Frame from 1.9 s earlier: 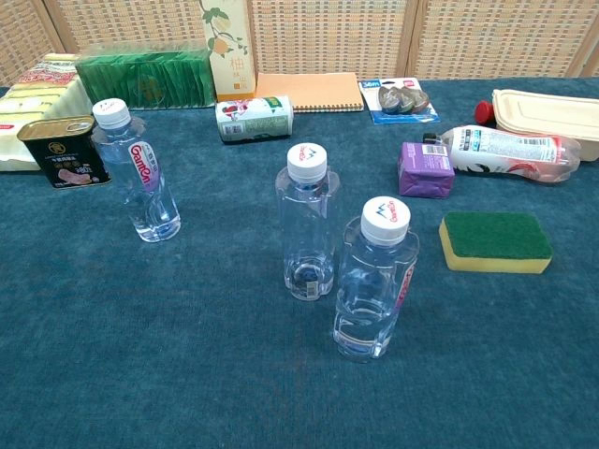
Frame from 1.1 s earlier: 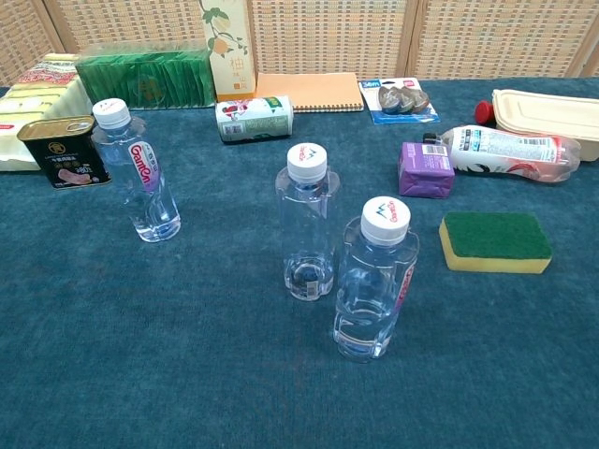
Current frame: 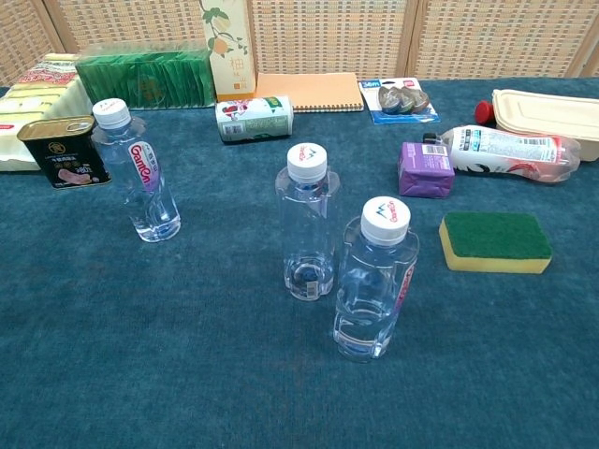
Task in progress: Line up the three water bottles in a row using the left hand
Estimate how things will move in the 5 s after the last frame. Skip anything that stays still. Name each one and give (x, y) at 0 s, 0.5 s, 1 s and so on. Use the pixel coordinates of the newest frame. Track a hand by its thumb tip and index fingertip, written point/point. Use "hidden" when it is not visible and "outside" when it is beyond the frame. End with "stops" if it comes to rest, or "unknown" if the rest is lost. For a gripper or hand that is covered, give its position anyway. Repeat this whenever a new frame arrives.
clear water bottle with white cap: (308, 224) (308, 224) (308, 224) (308, 224) (308, 224) (316, 210) (354, 156) (392, 170) (412, 185) (400, 189) (393, 188)
left robot hand: outside (66, 227)/(137, 50) (217, 226)/(258, 86) (282, 256)/(315, 127) (323, 243)/(345, 150) (333, 217)/(352, 172) (372, 163)/(391, 112) (411, 177)/(424, 130) (430, 193)/(440, 143) (417, 189)/(429, 112) (343, 186)/(364, 85)

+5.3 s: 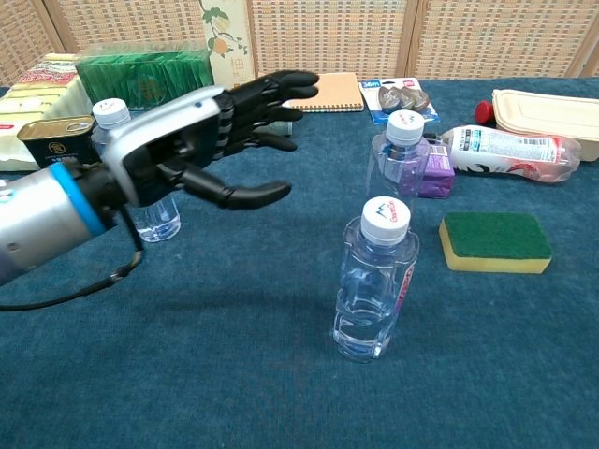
clear water bottle with white cap: (374, 282) (374, 282) (374, 282) (375, 283) (376, 285) (365, 268) (258, 196) (263, 181) (293, 181) (297, 188) (297, 193)
left robot hand: (289, 187)/(317, 78) (215, 322)/(280, 165) (273, 348)/(334, 190) (332, 352)/(384, 202) (384, 311)/(412, 205) (376, 280)/(397, 207) (265, 205)/(291, 143) (271, 185)/(290, 131) (304, 183)/(313, 132) (311, 196)/(316, 124) (307, 206)/(309, 109)

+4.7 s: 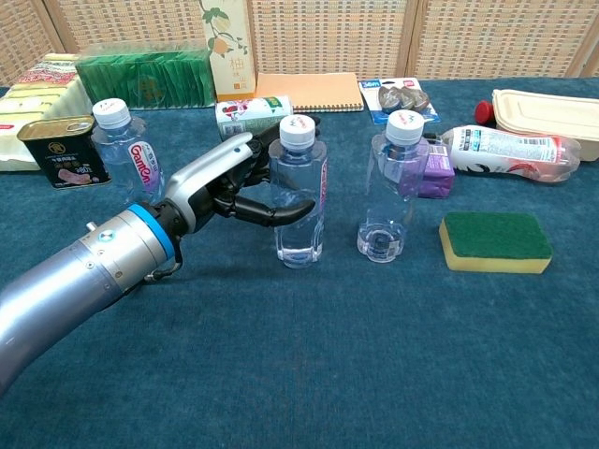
clear water bottle with white cap: (138, 172) (138, 172) (138, 172) (138, 172) (138, 172) (141, 172) (158, 173) (193, 180) (219, 191) (225, 197) (192, 191)
left robot hand: (314, 203)/(318, 120) (302, 208)/(303, 102) (229, 133)/(228, 25) (98, 48)/(86, 14) (127, 141)/(120, 81) (154, 174)/(160, 122) (181, 175)/(194, 143) (216, 182)/(230, 158) (242, 194)/(256, 171) (248, 201)/(265, 164) (216, 198)/(232, 137)

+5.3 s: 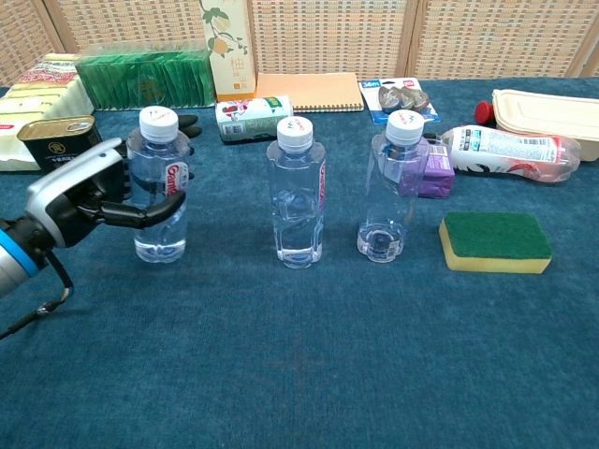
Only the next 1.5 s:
clear water bottle with white cap: (159, 185) (192, 176) (202, 192) (199, 193)
left robot hand: (183, 194)/(197, 119) (215, 186)/(226, 110) (229, 201)/(229, 107) (159, 167)/(161, 51)

